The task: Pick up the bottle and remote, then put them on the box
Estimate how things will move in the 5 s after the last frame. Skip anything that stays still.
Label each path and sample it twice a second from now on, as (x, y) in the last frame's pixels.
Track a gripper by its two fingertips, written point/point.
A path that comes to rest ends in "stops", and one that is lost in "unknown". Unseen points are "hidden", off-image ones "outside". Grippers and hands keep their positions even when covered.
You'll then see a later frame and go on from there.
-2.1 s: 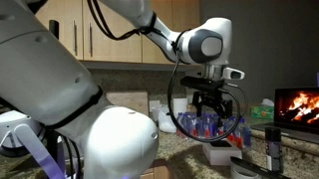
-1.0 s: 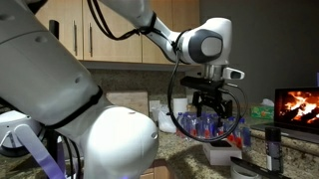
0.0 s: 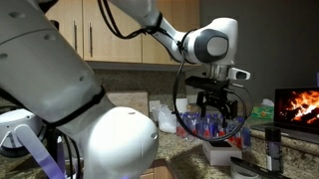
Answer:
black spray bottle: (274, 151) (274, 151) (274, 151) (274, 151) (274, 151) (274, 151) (273, 151) (271, 150) (270, 150) (269, 145) (259, 124)
gripper: (223, 127)/(204, 118) (249, 116)/(226, 114) (275, 109)/(249, 110) (276, 109)/(250, 110) (282, 108)/(257, 108) (281, 114)/(256, 113) (282, 123)/(257, 121) (284, 132)/(260, 129) (277, 136)/(262, 134) (278, 135)/(263, 133) (267, 112)/(253, 113)

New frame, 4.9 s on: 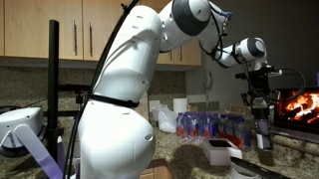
black spray bottle: (263, 125) (237, 116) (215, 120) (201, 124) (198, 120) (197, 114) (207, 116) (210, 121) (214, 123) stops
gripper: (270, 116)/(256, 116) (244, 102)/(232, 103) (220, 107)/(210, 108) (207, 115)/(198, 114) (201, 109)/(194, 108) (200, 104)/(195, 103) (211, 105)/(206, 104) (212, 111)/(208, 110) (217, 112)/(213, 111) stops

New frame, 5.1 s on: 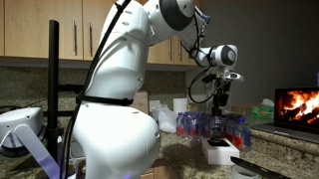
gripper: (219, 114)/(216, 113) (220, 114)/(216, 113) (220, 114)/(217, 113) (220, 114)/(217, 113) (219, 114)/(217, 113) (220, 113)/(216, 112) (221, 112)/(216, 111) (220, 100)/(216, 99) (248, 102)/(241, 102) (283, 142)/(265, 135) (271, 156)/(253, 149)

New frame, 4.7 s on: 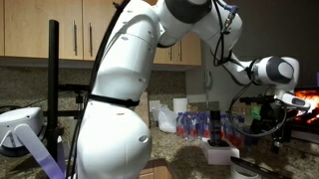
gripper: (274, 152)/(256, 145) (273, 156)/(255, 149) (271, 156)/(254, 149) (249, 168)/(241, 159) (252, 165)/(247, 157) (261, 156)/(255, 148) (260, 166)/(255, 158) (258, 172)/(253, 163) (264, 177)/(258, 166) (268, 177)/(262, 166) (268, 177)/(262, 167)

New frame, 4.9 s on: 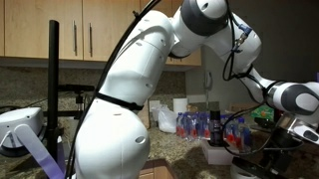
black remote control: (260, 171) (261, 172) (261, 172) (262, 173) (263, 173) (266, 170) (271, 137) (250, 94) (250, 94) (237, 96) (221, 97)
gripper: (268, 177)/(262, 167) (269, 174)/(263, 164) (267, 175)/(262, 165) outside/(260, 170) outside/(262, 175) (266, 177)/(264, 173) (264, 141)/(259, 138) (246, 95)/(241, 95) (246, 96)/(240, 96) (231, 96)/(225, 96) (211, 100)/(207, 100)

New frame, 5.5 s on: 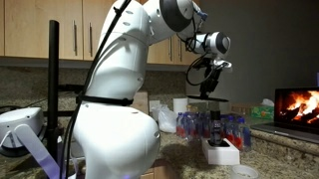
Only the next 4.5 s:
black remote control: (207, 99) (204, 98) (207, 102) (210, 104) (211, 105) (212, 106) (212, 107) stops
gripper: (205, 99)/(202, 100) (199, 98)/(196, 98) (203, 103)/(202, 104) (205, 105)/(204, 105) (205, 106)/(205, 107) (206, 107)/(206, 108) (207, 108)/(207, 108) stops

